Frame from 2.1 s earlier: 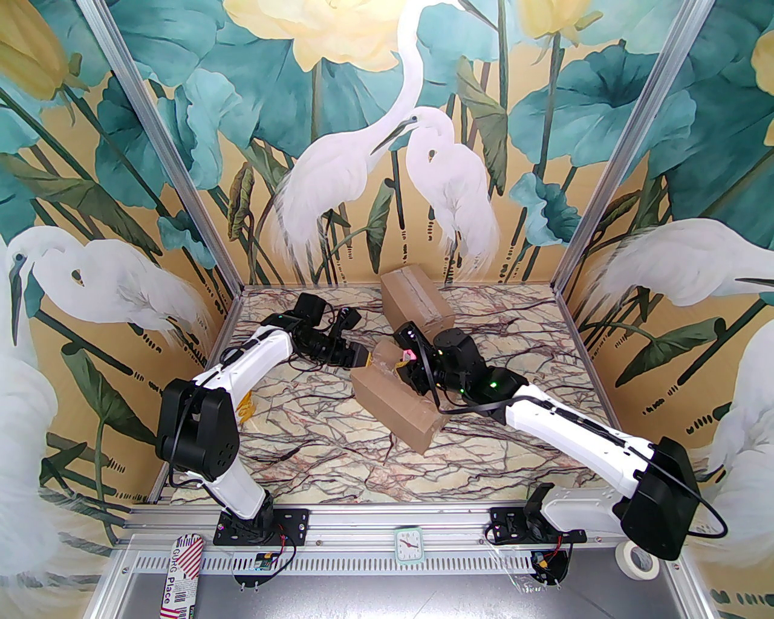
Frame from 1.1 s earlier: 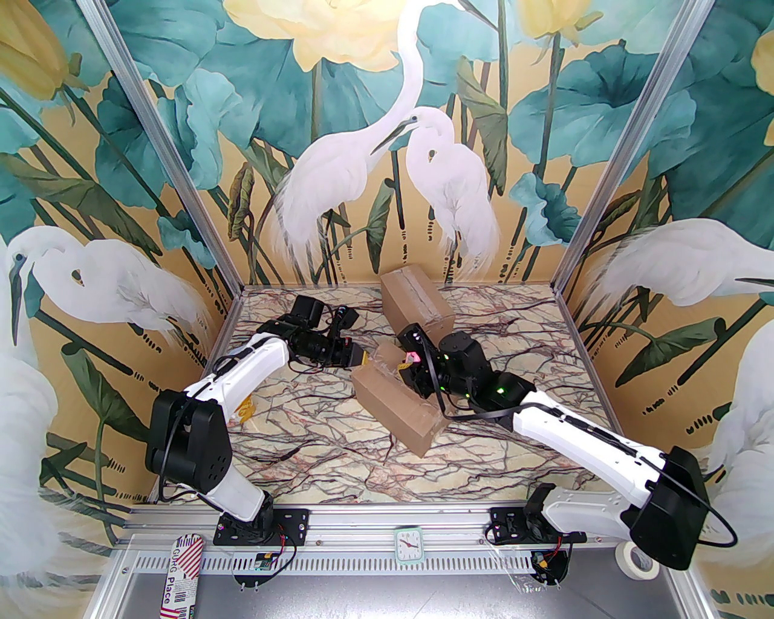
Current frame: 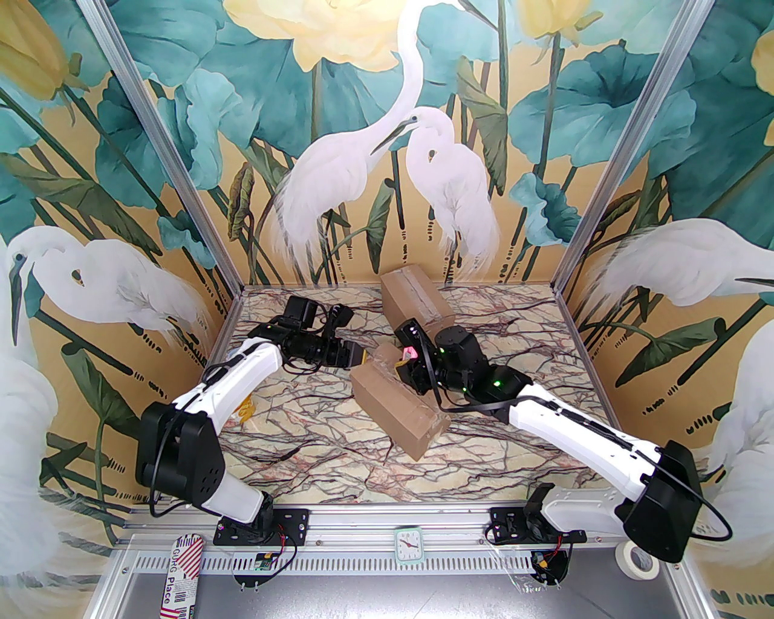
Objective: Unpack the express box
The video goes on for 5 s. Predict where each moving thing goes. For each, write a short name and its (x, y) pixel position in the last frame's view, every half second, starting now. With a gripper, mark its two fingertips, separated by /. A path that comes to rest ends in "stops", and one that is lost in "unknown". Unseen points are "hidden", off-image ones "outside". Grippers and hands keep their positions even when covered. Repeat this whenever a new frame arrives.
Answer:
pink utility knife: (405, 364) (402, 354) (409, 364) (411, 364) (416, 369) (426, 377) (435, 384) (443, 389) (450, 394) (461, 400) (422, 376)
left gripper: (366, 355)/(365, 360) (370, 359)/(369, 364) (369, 358)/(368, 363) (367, 358)/(366, 363) (366, 357)/(365, 362) (367, 356)/(366, 361) (367, 355)/(366, 360) (367, 355)/(365, 360) (362, 359)/(360, 363) (350, 366)/(348, 371) (351, 352)/(350, 357)
right gripper: (397, 366)/(402, 363) (393, 357)/(398, 353) (400, 368)/(405, 364) (402, 369)/(407, 365) (407, 374)/(412, 370) (418, 382)/(423, 378) (427, 388)/(432, 385) (433, 393)/(438, 389) (441, 397)/(446, 394) (451, 403)/(456, 399) (415, 381)/(420, 377)

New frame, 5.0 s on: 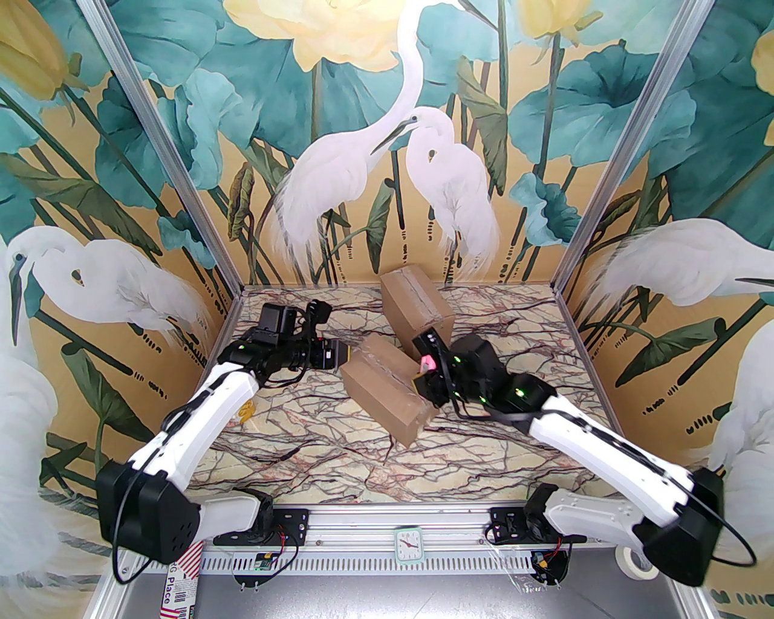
taped cardboard box: (389, 389) (383, 383) (383, 383) (383, 383) (380, 384) (377, 381) (376, 380) (381, 378) stops
pink utility knife: (422, 376) (414, 366) (421, 366) (441, 362) (449, 368) (445, 342) (455, 358) (461, 354) (461, 351) stops
left gripper: (351, 352)/(350, 357) (337, 330)/(365, 358) (364, 346)/(372, 354) (368, 353)/(367, 358) (355, 355)/(359, 365) (341, 345)/(362, 384) (379, 359)/(379, 412) (405, 347)/(405, 399) stops
right gripper: (415, 381)/(420, 377) (406, 372)/(411, 369) (413, 370)/(417, 366) (431, 363)/(436, 359) (441, 372)/(445, 368) (437, 348)/(437, 342) (446, 363)/(444, 357) (451, 358)/(449, 352) (451, 355)/(449, 348) stops

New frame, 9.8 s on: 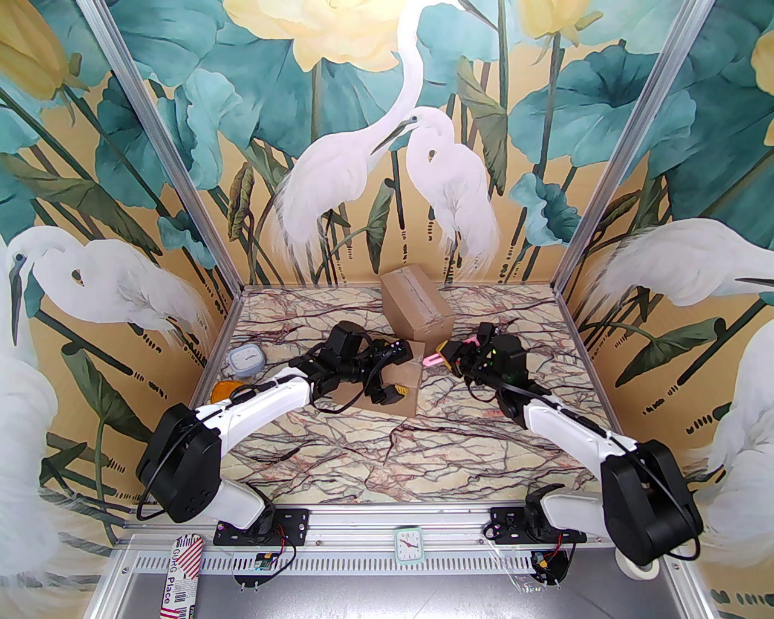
taped cardboard box: (377, 376) (376, 373) (378, 372) (378, 372) (376, 374) (374, 376) (372, 379) (370, 379) (366, 378) (358, 372) (364, 372)
pink utility knife: (451, 353) (452, 363) (472, 368) (475, 370) (456, 364) (436, 352) (419, 344) (417, 356) (411, 360) (387, 336) (393, 317)
left gripper: (391, 345)/(406, 391) (391, 341)/(408, 387) (390, 341)/(407, 387) (360, 333)/(385, 367) (341, 335)/(364, 356) (343, 350)/(354, 362) (345, 361)/(346, 366) (348, 360)/(348, 365) (351, 364)/(351, 368) (360, 386)/(360, 391) (355, 376)/(372, 395)
right gripper: (444, 355)/(440, 348) (446, 365)/(442, 358) (464, 371)/(462, 364) (467, 375)/(466, 369) (449, 369)/(450, 364) (429, 355)/(433, 351) (413, 347)/(418, 343) (411, 360)/(416, 355) (404, 366)/(409, 361) (380, 343)/(386, 339) (385, 323)/(390, 319)

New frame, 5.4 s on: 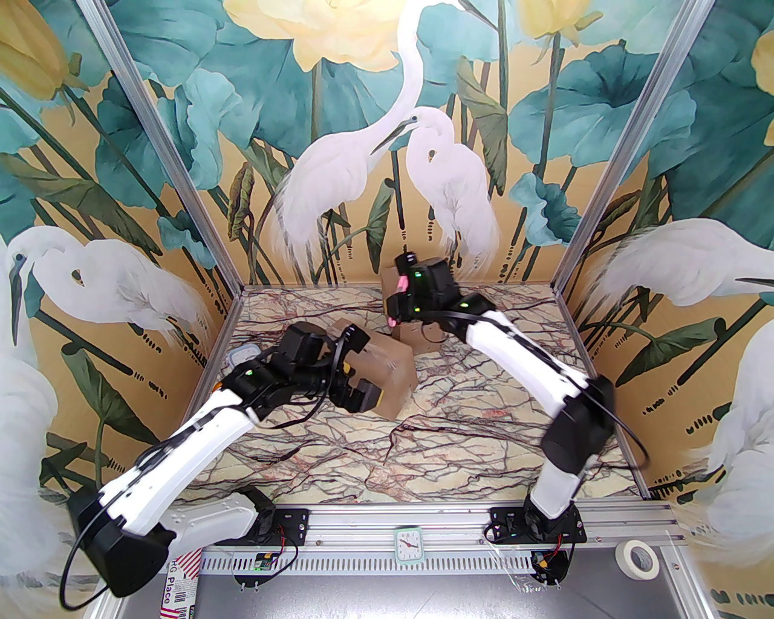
pink utility knife: (398, 301) (427, 333) (423, 347) (432, 341) (442, 336) (438, 334) (436, 335) (438, 337) (440, 339) stops
left gripper: (351, 368)/(381, 398) (346, 347)/(357, 362) (348, 353)/(349, 358) (342, 351)/(356, 377) (358, 349)/(372, 395) (374, 348)/(383, 399) (379, 346)/(386, 397) stops
right gripper: (389, 307)/(394, 303) (418, 339)/(423, 335) (416, 352)/(421, 349) (424, 346)/(426, 340) (434, 341)/(432, 334) (431, 339)/(428, 331) (429, 339)/(426, 332) (431, 341)/(427, 334) stops

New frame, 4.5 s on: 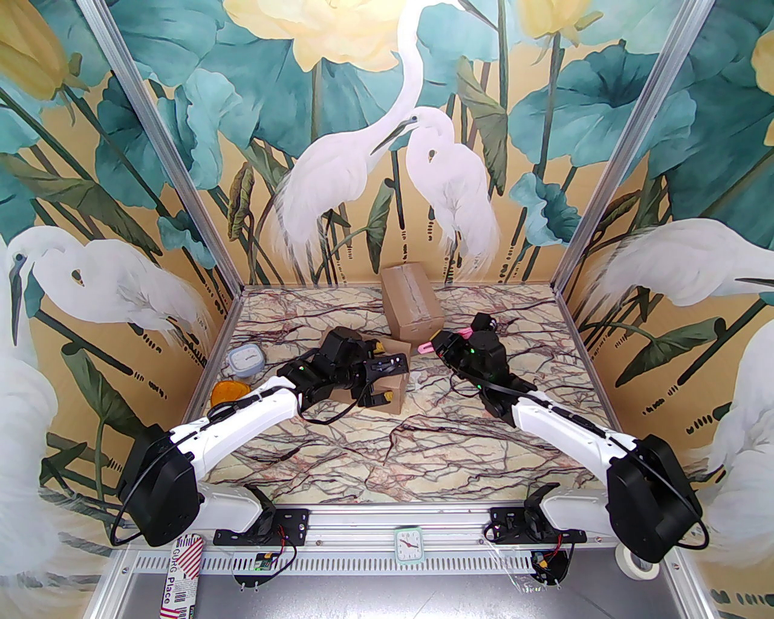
pink utility knife: (445, 341) (442, 342) (439, 342) (438, 342) (438, 342) (437, 342) (434, 346) (435, 353) (470, 348) (481, 353) (479, 360)
left gripper: (383, 347)/(392, 397) (383, 347)/(392, 397) (383, 347)/(392, 397) (383, 347)/(392, 397) (383, 347)/(392, 397) (383, 347)/(393, 397) (387, 343)/(397, 392) (385, 341)/(397, 387) (379, 346)/(396, 394) (360, 343)/(384, 383) (339, 346)/(356, 367)
right gripper: (438, 345)/(434, 337) (435, 345)/(431, 337) (432, 345)/(428, 337) (431, 345)/(428, 337) (431, 345)/(428, 337) (429, 345)/(427, 337) (424, 349)/(422, 342) (428, 355)/(424, 348) (464, 351)/(461, 344) (478, 362)/(472, 349) (490, 371)/(473, 348)

